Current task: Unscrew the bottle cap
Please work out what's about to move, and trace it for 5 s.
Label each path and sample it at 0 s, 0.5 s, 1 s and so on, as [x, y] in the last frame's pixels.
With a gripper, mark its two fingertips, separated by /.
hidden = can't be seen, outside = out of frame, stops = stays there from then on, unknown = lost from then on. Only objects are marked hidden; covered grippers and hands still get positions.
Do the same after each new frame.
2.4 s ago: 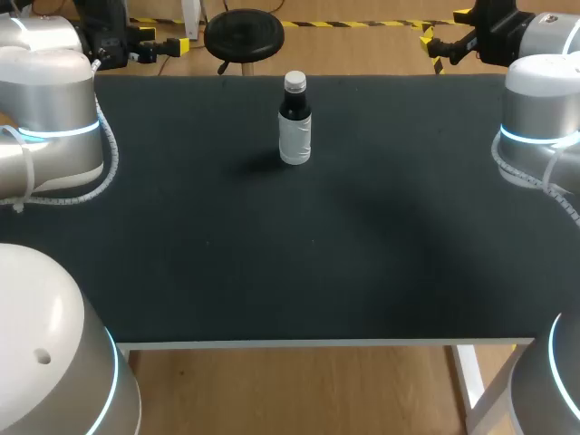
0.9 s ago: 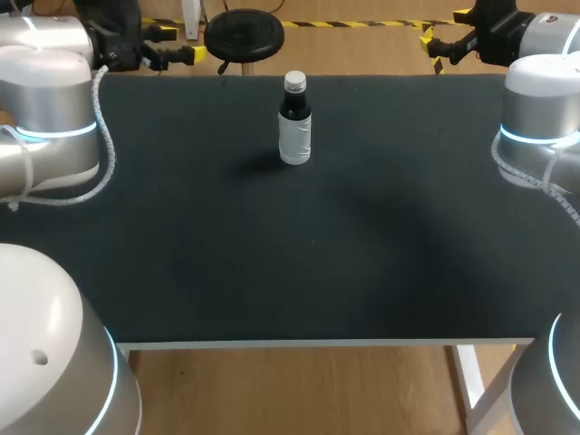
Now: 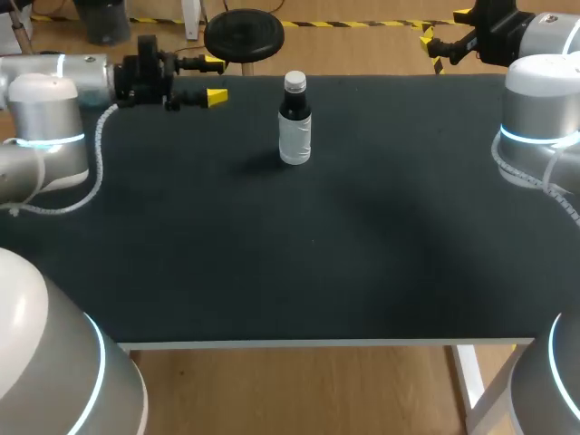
robot's left gripper: [222, 63]/[225, 88] [243, 67]/[239, 88] [243, 67]/[238, 89] [263, 68]/[256, 97] [283, 71]/[275, 97] [296, 74]/[287, 100] [305, 74]/[294, 100] [311, 75]/[300, 100] [310, 79]/[303, 95] [308, 79]/[303, 91] [306, 78]/[301, 90]

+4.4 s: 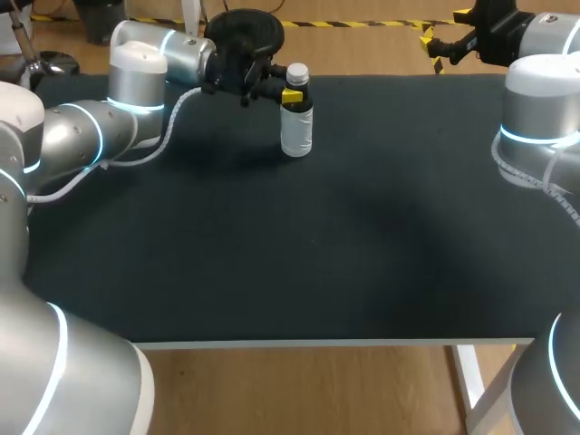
robot's right gripper: [422, 39]/[451, 16] [422, 39]/[451, 16] [422, 39]/[451, 16] [422, 39]/[451, 16] [398, 35]/[426, 13] [345, 51]/[374, 29] [310, 65]/[339, 44] [288, 68]/[317, 48] [279, 72]/[308, 54] [273, 75]/[301, 57] [272, 75]/[300, 57]

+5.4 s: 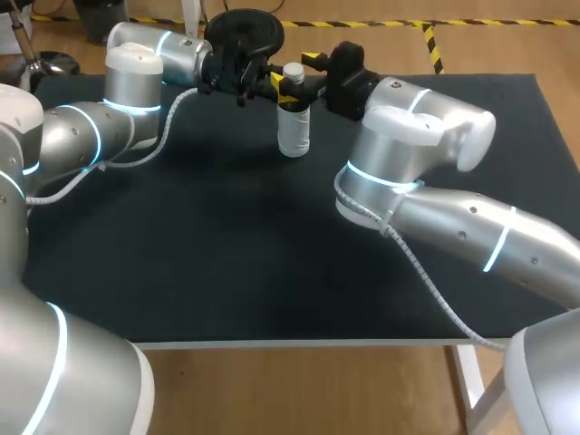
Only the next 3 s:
white bottle cap: [294, 73] [294, 73] [292, 73] [296, 71] [331, 92] [366, 113] [394, 130]
robot's right gripper: [272, 74]/[299, 56] [275, 72]/[295, 59] [280, 69]/[291, 61] [287, 69]/[294, 59] [310, 53]/[313, 41] [377, 80]/[379, 71] [386, 134]/[389, 126]

